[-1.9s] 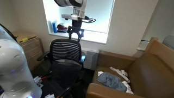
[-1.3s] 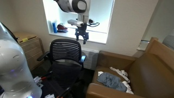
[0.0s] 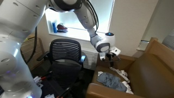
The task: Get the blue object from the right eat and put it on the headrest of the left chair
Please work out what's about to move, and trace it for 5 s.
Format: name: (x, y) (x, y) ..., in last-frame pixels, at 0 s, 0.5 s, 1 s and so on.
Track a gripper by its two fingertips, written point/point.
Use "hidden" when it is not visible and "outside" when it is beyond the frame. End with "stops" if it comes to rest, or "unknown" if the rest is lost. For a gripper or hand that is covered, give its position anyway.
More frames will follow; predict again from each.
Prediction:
gripper: (111, 66)/(109, 60) (116, 70)/(115, 63) (119, 80)/(120, 73) (120, 83)/(122, 77) (117, 86)/(120, 81) (116, 85)/(119, 80) (112, 87)/(116, 82) (115, 86)/(119, 81) (114, 86)/(118, 82) (116, 84)/(117, 83) (122, 75)/(122, 75)

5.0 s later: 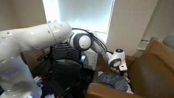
blue-grey cloth: (114, 81) (121, 69) (122, 49) (121, 48) (112, 49) (102, 47) (94, 42) (86, 38) (89, 38) (90, 41) (80, 42)
gripper: (122, 75)/(122, 75) (129, 53)/(129, 53) (129, 27)/(129, 27) (129, 28)/(129, 27) (117, 31)/(117, 31) (113, 26)/(113, 26) (116, 19)/(116, 19) (98, 15)/(98, 15) (89, 14)/(89, 14) (88, 16)/(87, 16) (80, 22)/(80, 22)

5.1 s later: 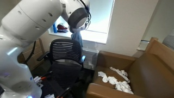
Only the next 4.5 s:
blue-grey cloth: (77, 42) (74, 38) hidden hidden hidden hidden hidden (78, 40) (75, 41) (75, 46)
gripper: (78, 23)/(78, 23) (72, 13)/(72, 13) (80, 18)/(80, 18) (80, 36)/(80, 36) (76, 37)/(76, 37) (71, 29)/(70, 29) (72, 20)/(72, 20) (70, 20)/(70, 20) (64, 26)/(64, 26) (67, 43)/(66, 41)

